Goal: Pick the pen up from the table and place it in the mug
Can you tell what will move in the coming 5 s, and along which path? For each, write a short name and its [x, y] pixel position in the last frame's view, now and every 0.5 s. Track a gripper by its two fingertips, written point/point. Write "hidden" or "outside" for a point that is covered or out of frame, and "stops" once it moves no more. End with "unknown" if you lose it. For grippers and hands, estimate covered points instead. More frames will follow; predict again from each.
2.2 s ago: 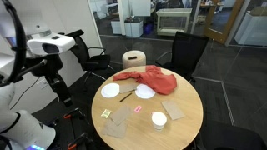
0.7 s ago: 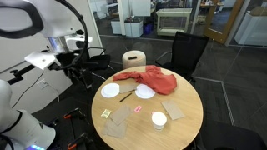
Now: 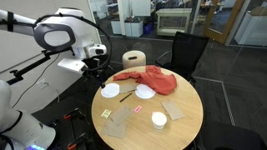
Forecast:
gripper: [104, 87]/[92, 83] [109, 88]/[98, 84] [110, 88]/[101, 85] [110, 89]/[101, 85] [114, 88]/[105, 85] [121, 89]/[113, 86] [126, 92]/[119, 88] [127, 95]/[120, 90] [129, 97]/[122, 92] [131, 97]/[125, 92] [132, 98]/[127, 94]

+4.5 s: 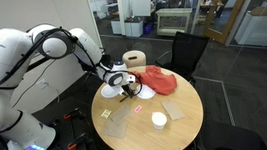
black pen: [126, 97] [126, 97] [127, 97] [128, 96] [129, 86] [131, 82] [133, 81] [138, 82] [147, 85] [153, 85] [156, 91]
gripper: [131, 97]/[125, 93] [132, 98]/[127, 94] [131, 96]/[130, 95] [132, 95]/[131, 94] [134, 84]/[134, 83] [137, 75]/[136, 74] [136, 76]/[135, 76] [144, 78]/[143, 78] [154, 80]/[153, 80] [159, 81]/[159, 80] [161, 87]/[162, 87]

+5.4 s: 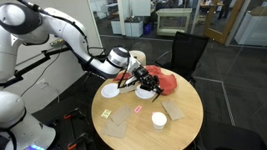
black pen: [157, 96] [158, 102] [160, 104] [160, 108] [161, 112] [163, 112] [163, 113] [163, 115] [162, 116] [162, 118] [162, 119]
gripper: [161, 93]/[162, 92] [161, 98]/[163, 97] [164, 102]/[165, 101] [162, 106]/[163, 106] [163, 110]/[164, 109] [164, 111]/[166, 110] [165, 112]/[166, 111] [165, 114]/[166, 113] [164, 116]/[166, 115] [164, 117]/[165, 116] [162, 118]/[165, 115]

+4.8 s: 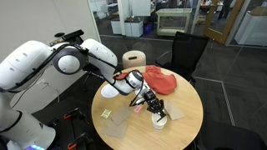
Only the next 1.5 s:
gripper: [163, 117]/[164, 116] [160, 117]/[167, 113] [159, 114]/[169, 108] [161, 109]/[171, 102]

